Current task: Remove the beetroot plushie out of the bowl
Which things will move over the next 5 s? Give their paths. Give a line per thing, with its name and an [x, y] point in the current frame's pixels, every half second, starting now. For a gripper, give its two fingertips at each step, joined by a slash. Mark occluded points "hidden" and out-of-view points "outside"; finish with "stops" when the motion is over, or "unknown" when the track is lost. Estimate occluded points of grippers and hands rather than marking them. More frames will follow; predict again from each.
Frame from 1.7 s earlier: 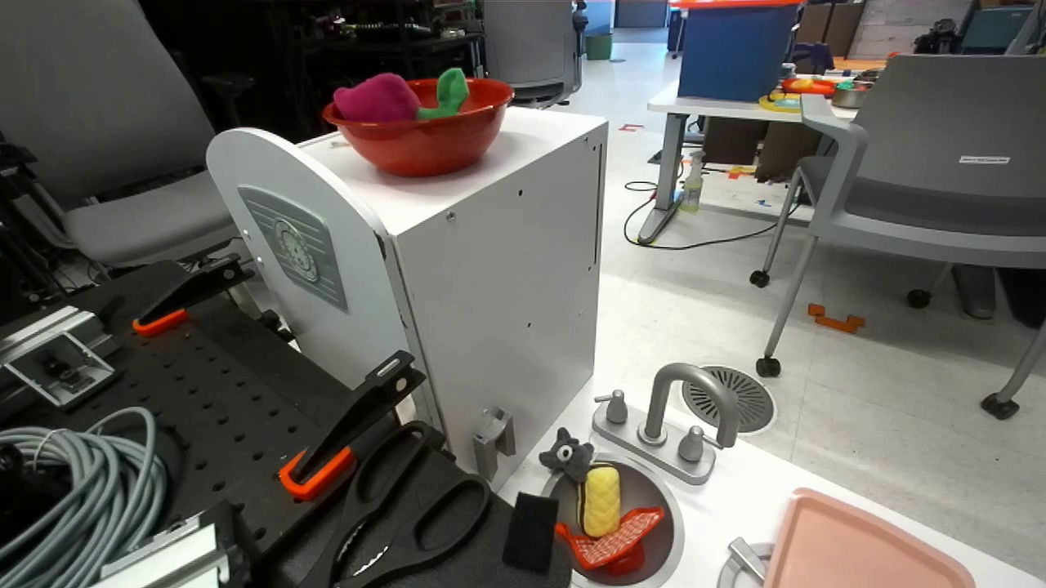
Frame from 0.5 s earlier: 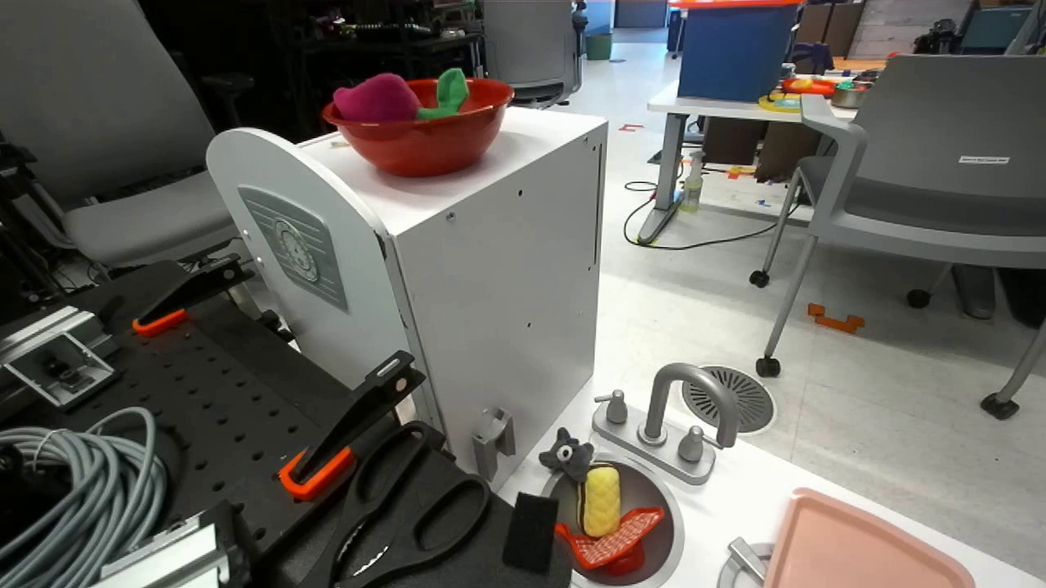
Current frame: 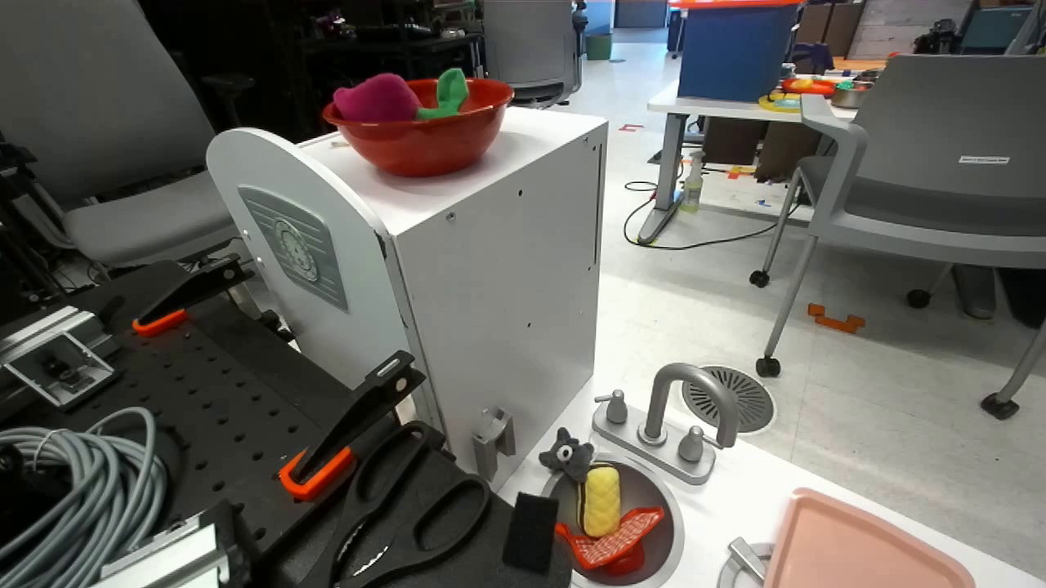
black robot gripper: outside outside outside outside [391, 47]/[345, 25] [373, 69]/[333, 44] [362, 88]/[326, 60] [377, 89]/[338, 62] [396, 76]/[353, 51] stops

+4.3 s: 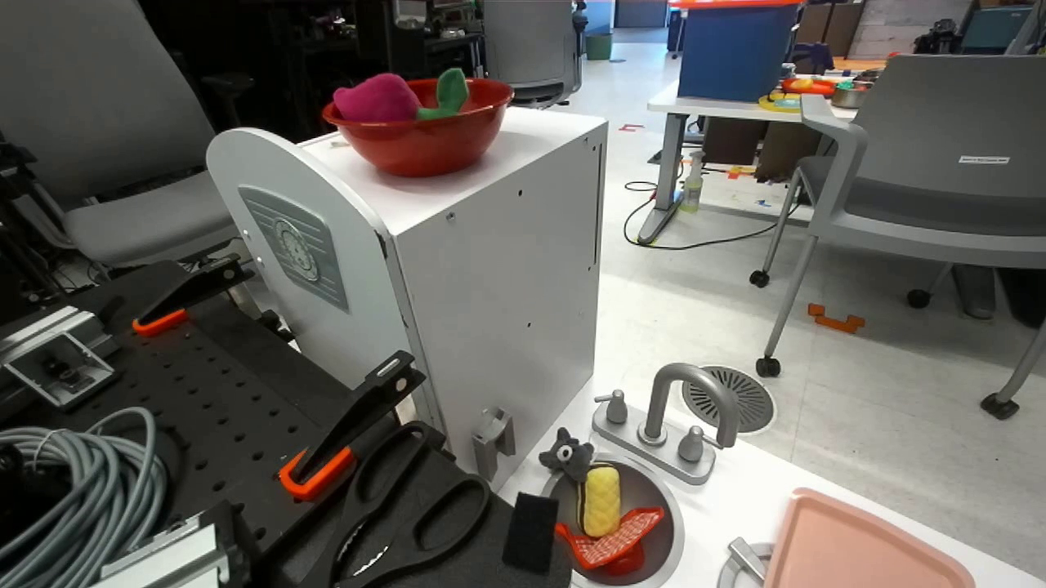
magenta beetroot plushie: [394, 101] [394, 101] [394, 101] [394, 101] [394, 101] [394, 101] [394, 101] [393, 104] [391, 110] [383, 104] [345, 51]
black robot gripper: [407, 69]/[361, 44] [400, 72]/[355, 47] [393, 74]/[348, 50] [388, 78]/[344, 53] [394, 82]/[350, 57] [399, 87]/[355, 61] [404, 97]/[360, 71] [405, 114]/[367, 90] [399, 124]/[376, 110] [389, 106]/[374, 100] [346, 44]/[333, 39]

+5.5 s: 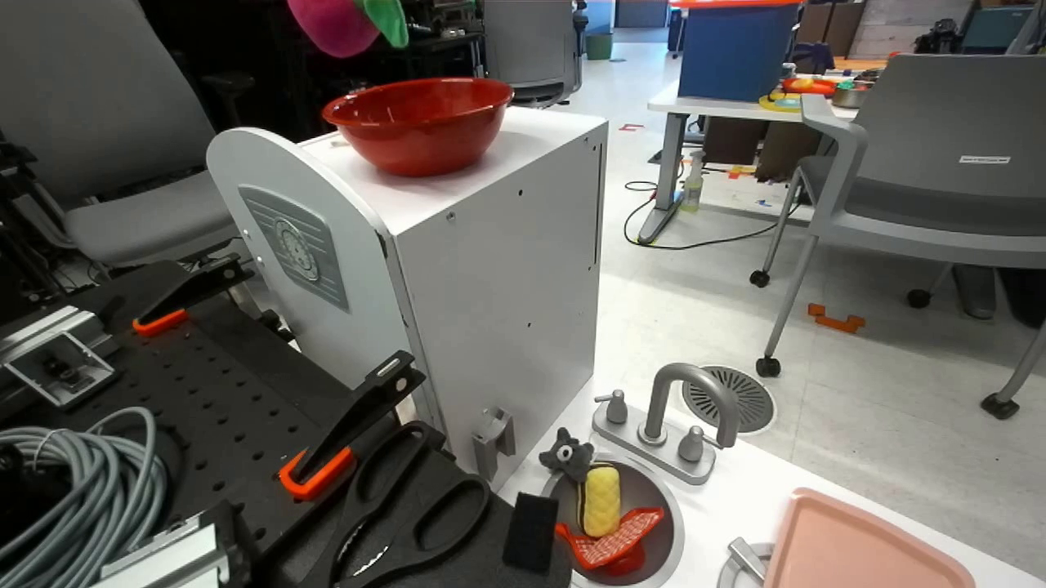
magenta beetroot plushie: [345, 10] [298, 18] [242, 26] [191, 34] [172, 41] [182, 27] [191, 24] [336, 51] [433, 100] [445, 130] [447, 128]
black robot gripper: outside outside [245, 5]/[232, 2] [196, 8]/[180, 5] [177, 17]/[159, 13] outside outside [340, 15]/[333, 8] [422, 85]/[420, 77] [437, 120]/[435, 110] [440, 119]/[437, 109]

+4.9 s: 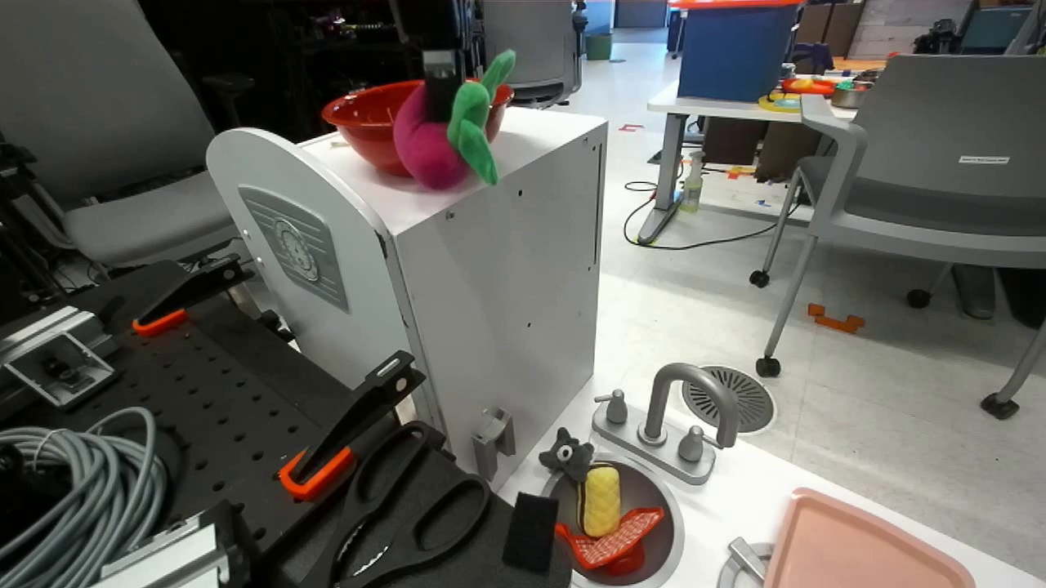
magenta beetroot plushie: [446, 129] [450, 122] [454, 116] [458, 109] [453, 108] [434, 115] [417, 126] [430, 136] [444, 147] [453, 154] [453, 154]
black robot gripper: [440, 119]/[436, 109] [445, 114]/[442, 104] [449, 109]/[445, 101] [454, 101]/[448, 94] [451, 98]/[445, 91] [432, 105]/[424, 99] [417, 116]/[409, 108] [402, 108]/[390, 91] [387, 100]/[372, 74] [377, 64]/[360, 40] [376, 8]/[360, 0]

